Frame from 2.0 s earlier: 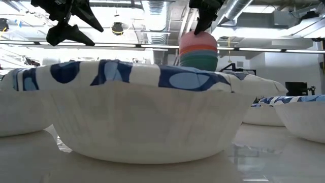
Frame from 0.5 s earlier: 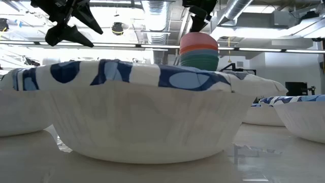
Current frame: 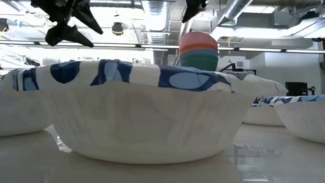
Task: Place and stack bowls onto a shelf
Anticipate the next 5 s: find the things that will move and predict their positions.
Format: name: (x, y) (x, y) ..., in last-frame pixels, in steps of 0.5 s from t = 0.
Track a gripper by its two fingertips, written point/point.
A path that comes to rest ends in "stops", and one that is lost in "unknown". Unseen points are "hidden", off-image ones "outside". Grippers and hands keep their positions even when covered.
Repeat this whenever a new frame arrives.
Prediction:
blue-patterned white paper bowl: (269, 114) (269, 114) (269, 114) (269, 114) (269, 114) (269, 114) (269, 114) (269, 114) (270, 112) (241, 49) (181, 8)
robot's left gripper: (94, 45)/(102, 33) (94, 45)/(102, 33) (93, 46)/(101, 34) (93, 46)/(101, 34) (93, 46)/(101, 35) (91, 47)/(99, 36) (91, 48)/(98, 37) stops
robot's right gripper: (182, 24)/(183, 24) (174, 35)/(174, 34) (185, 38)/(186, 38) (183, 43)/(183, 43) (188, 23)/(188, 23) (242, 38)/(242, 39) (295, 70)/(283, 74) outside/(311, 107) (323, 115)/(318, 114) (289, 47)/(289, 47) outside

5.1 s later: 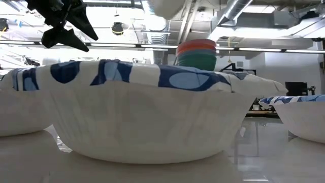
blue-patterned white paper bowl: (168, 2) (157, 30) (147, 58) (145, 64) stops
blue-patterned white paper bowl: (314, 117) (314, 117) (314, 117) (314, 117) (314, 117) (314, 117) (314, 117) (314, 117) (315, 117) (318, 84) hidden
robot's right gripper: outside (149, 26)/(149, 26) (157, 63)/(157, 63) (161, 67)/(160, 66) (159, 64)/(156, 60) (200, 17)/(195, 29) outside/(282, 12) outside outside outside (227, 6)/(227, 6)

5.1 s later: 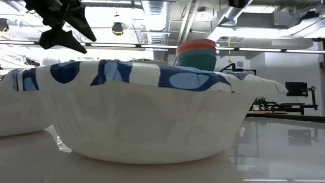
blue-patterned white paper bowl: hidden (147, 4) (144, 39) (143, 55) (145, 63) stops
robot's right gripper: outside (161, 10)/(161, 11) (156, 49)/(156, 49) (158, 55)/(159, 56) (157, 53)/(163, 57) (161, 40)/(166, 44) outside/(199, 3) (199, 17)/(200, 31) (178, 47)/(183, 61) (204, 77)/(211, 89) (211, 85)/(220, 97)

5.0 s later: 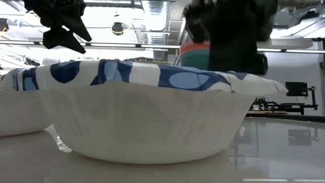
blue-patterned white paper bowl: (145, 109) (109, 93) (106, 90) (116, 92) (126, 94) (143, 50) (159, 3) (148, 18) (147, 46) (150, 52) (148, 57)
robot's right gripper: (209, 81)/(219, 94) (211, 101)/(218, 113) (196, 46)/(215, 85) (182, 96)/(205, 127) (192, 113)/(192, 113) (194, 32)/(194, 32) (170, 1)/(171, 1) (156, 27)/(156, 27) (163, 56)/(163, 56) (164, 56)/(164, 56) (157, 50)/(160, 54)

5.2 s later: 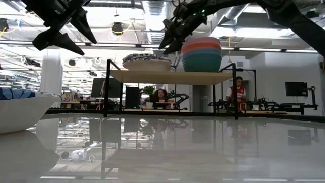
blue-patterned white paper bowl: (7, 109) (7, 109) (7, 109) (7, 109) (12, 108) (57, 101) (94, 82) (120, 55) (145, 29) (152, 9) (152, 7)
robot's left gripper: (85, 53)/(96, 43) (67, 69)/(73, 59) (58, 88)/(49, 77) (39, 110)/(18, 101) (34, 118)/(30, 115) (66, 111)/(66, 111) (116, 77)/(116, 77) (132, 54)/(132, 54) (137, 31)/(137, 31) (136, 6)/(136, 6) (135, 6)/(135, 6)
robot's right gripper: (159, 48)/(163, 54) (173, 16)/(177, 21) (179, 11)/(183, 17) (179, 13)/(183, 19) (182, 17)/(185, 21) (184, 18)/(187, 22) (194, 23)/(197, 27) (196, 18)/(199, 22) (194, 15)/(197, 19) outside/(180, 2) outside

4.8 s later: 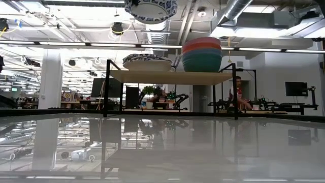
blue-patterned white paper bowl: (151, 8) (153, 6) (155, 7) (157, 11) (154, 26) (145, 45) (147, 51) (148, 56) stops
robot's left gripper: (134, 6)/(134, 6) (136, 5)/(136, 5) (136, 5)/(136, 5) (130, 5)/(137, 4) outside outside outside outside outside outside outside
robot's right gripper: outside (166, 0)/(171, 7) (168, 8)/(168, 8) (170, 10)/(170, 10) (163, 31)/(163, 31) (159, 46)/(159, 46) (161, 56)/(162, 56) (158, 53)/(162, 57) (170, 27)/(174, 32) outside outside

